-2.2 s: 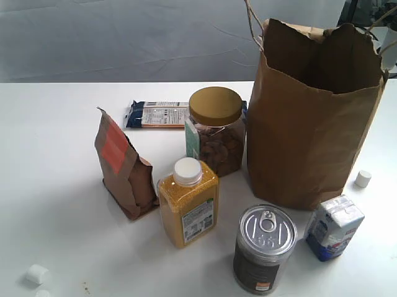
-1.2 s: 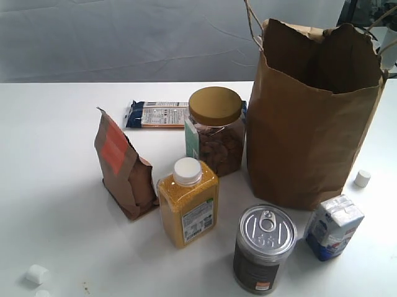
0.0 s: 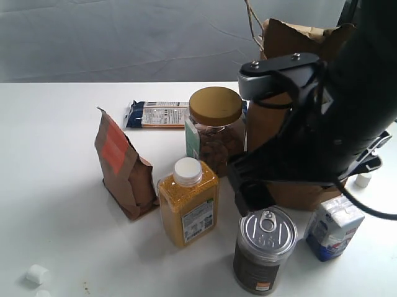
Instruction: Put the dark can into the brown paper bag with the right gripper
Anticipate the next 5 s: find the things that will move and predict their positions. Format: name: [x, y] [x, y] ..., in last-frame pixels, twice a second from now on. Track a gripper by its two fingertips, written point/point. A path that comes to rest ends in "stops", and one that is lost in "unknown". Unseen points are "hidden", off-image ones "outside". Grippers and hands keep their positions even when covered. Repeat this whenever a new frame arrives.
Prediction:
dark can with silver pull-tab lid: [264, 249] [264, 249] [264, 249] [260, 235] [250, 145] [278, 71] [307, 70] [315, 75] hidden hidden hidden
robot's right gripper: [241, 209]/[314, 183] [235, 243]/[303, 219] [237, 266]/[285, 247] [236, 268]/[283, 251] [213, 151]/[271, 135] outside [307, 43]/[363, 25] [283, 80]/[330, 64] [279, 78]/[334, 60] [330, 10]/[334, 9] outside

